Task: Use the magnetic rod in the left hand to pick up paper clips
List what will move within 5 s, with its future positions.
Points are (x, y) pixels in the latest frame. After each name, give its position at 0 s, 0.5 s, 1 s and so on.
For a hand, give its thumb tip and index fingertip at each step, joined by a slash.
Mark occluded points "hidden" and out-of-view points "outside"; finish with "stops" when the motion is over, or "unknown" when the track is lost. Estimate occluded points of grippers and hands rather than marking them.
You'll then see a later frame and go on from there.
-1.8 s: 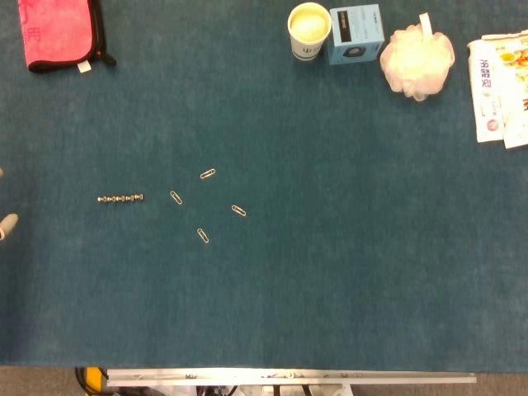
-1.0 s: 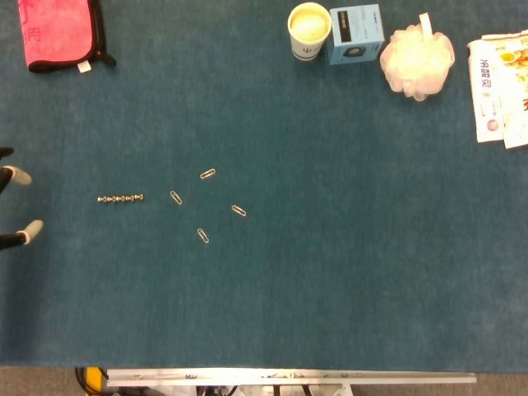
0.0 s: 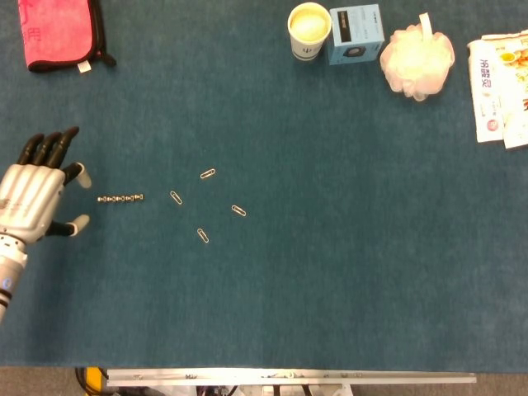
five-fingered robot hand: (87, 218)/(88, 186) (88, 207)/(94, 181) (89, 209)/(96, 177) (88, 210)/(95, 177) (89, 211)/(96, 178) (93, 213)/(100, 180) (97, 213)/(105, 181) (98, 211)/(104, 182) (97, 210)/(101, 186) (108, 210)/(110, 187) (106, 207)/(107, 185)

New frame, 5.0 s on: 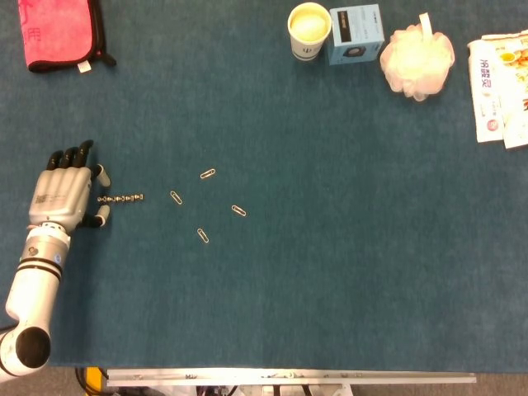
beaded magnetic rod: (120, 198) (120, 198) (120, 198) (120, 198) (121, 194) (126, 196) (134, 205) (141, 210) (149, 204) (156, 199) (163, 200)
five-fingered robot hand: (106, 207)/(107, 185) (104, 206)/(105, 188) (104, 205)/(103, 193) (105, 205)/(102, 197) (106, 205)/(103, 198) (110, 207)/(106, 201) (115, 214)/(113, 208) (123, 217)/(123, 211) (132, 210)/(133, 203) (140, 204)/(141, 198) (148, 205)/(149, 198)

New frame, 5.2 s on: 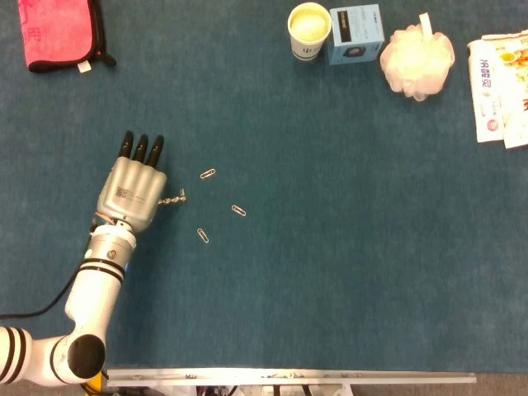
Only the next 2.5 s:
beaded magnetic rod: (167, 200) (184, 190) (195, 181) (198, 180) (160, 186) (110, 203)
metal paper clip: (182, 195) (200, 184) (210, 175) (210, 174) (175, 178) (129, 195)
metal paper clip: (208, 173) (208, 173) (208, 173) (209, 179) (174, 182) (129, 200)
five-fingered robot hand: (152, 205)/(153, 199) (170, 195)/(171, 188) (182, 186)/(182, 179) (185, 184)/(186, 177) (143, 192)/(143, 186) (91, 211)/(90, 204)

